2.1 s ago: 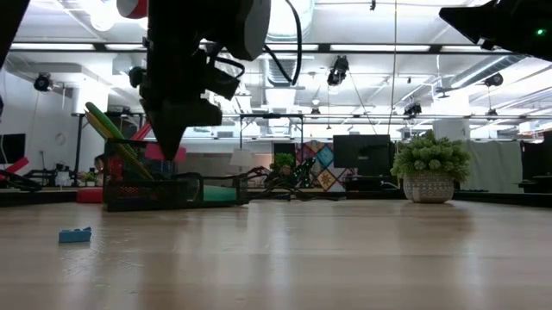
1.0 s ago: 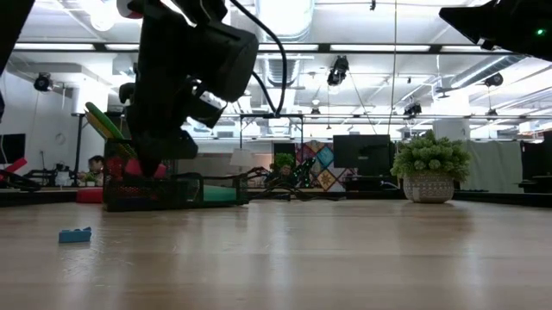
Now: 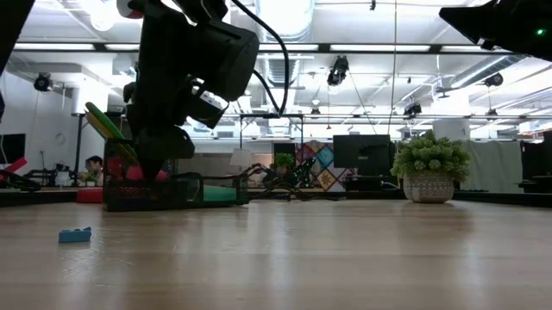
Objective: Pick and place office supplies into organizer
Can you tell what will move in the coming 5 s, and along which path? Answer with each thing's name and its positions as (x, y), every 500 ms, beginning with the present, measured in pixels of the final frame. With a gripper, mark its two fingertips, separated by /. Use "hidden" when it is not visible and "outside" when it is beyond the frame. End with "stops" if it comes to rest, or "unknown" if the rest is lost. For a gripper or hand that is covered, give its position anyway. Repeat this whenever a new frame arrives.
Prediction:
dark pink block: (147, 174) (138, 195) stops
robot's left gripper: (147, 165)/(151, 178) (155, 161)/(160, 172) (185, 152)/(197, 154) (208, 131)/(220, 117) (116, 118)/(107, 92) outside outside outside outside outside outside

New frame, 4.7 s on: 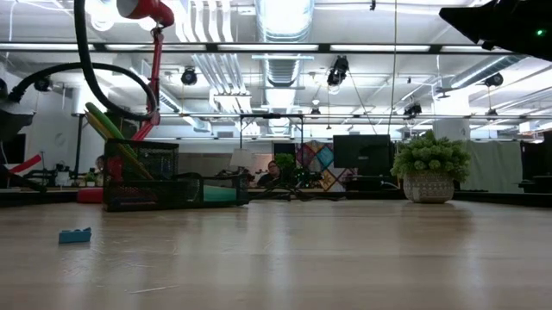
light pink sticky note pad: hidden hidden hidden (91, 119) (159, 123) (234, 133) (245, 142) (228, 149) (211, 155) (210, 167) (204, 179)
robot's left gripper: outside outside outside (20, 82)/(20, 82) (162, 97)/(162, 97) (246, 109)/(246, 109) (244, 124)/(244, 124) (222, 131)/(222, 131) (214, 140)/(214, 140) (213, 152)/(213, 152) (205, 169)/(205, 169)

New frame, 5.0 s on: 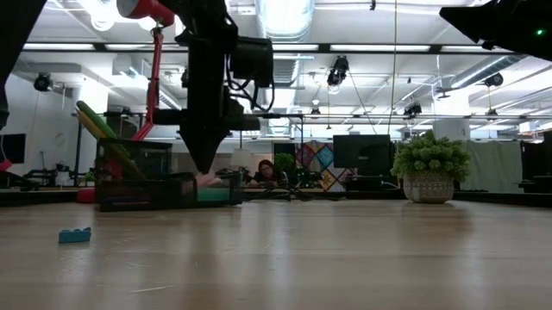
light pink sticky note pad: (204, 179) (209, 183) stops
robot's left gripper: (205, 169)/(205, 169) (212, 176)/(212, 176) (218, 175)/(218, 175) (218, 177)/(218, 177) (213, 177)/(227, 176) (232, 157)/(248, 151) (244, 143)/(260, 130) (190, 114)/(209, 83) (4, 149)/(40, 149) outside outside

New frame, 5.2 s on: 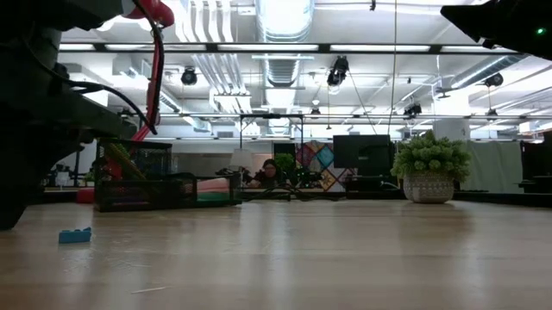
robot's left gripper: outside outside outside outside outside outside (17, 167)/(19, 166) (123, 162)/(125, 161) (171, 154)/(173, 153) (177, 154)/(178, 154) (176, 154)/(177, 154)

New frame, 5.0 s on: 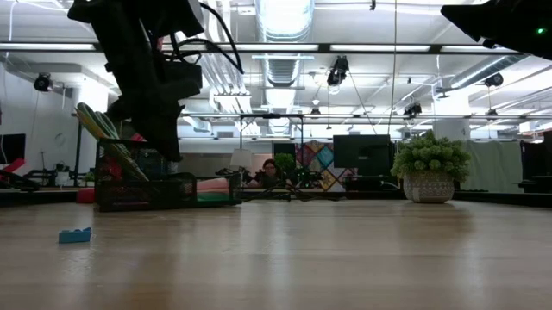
robot's left gripper: (176, 154)/(177, 154) (174, 156)/(175, 156) (170, 160)/(170, 161) (163, 171)/(163, 172) (161, 177)/(161, 178) (160, 179)/(160, 180) (158, 177)/(161, 181) (167, 170)/(172, 173) (188, 148)/(194, 150) (221, 108)/(235, 89) (29, 126)/(92, 99)

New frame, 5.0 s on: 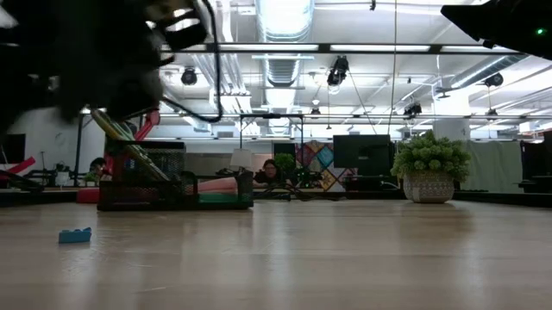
robot's left gripper: (29, 126)/(92, 99) (72, 161)/(108, 125) (93, 153)/(66, 122) (148, 157)/(100, 155) (148, 160)/(85, 161) (124, 212)/(50, 221) (118, 233)/(41, 247) (96, 240)/(55, 246) (100, 240)/(77, 242) (116, 238)/(67, 244) (117, 230)/(62, 235)

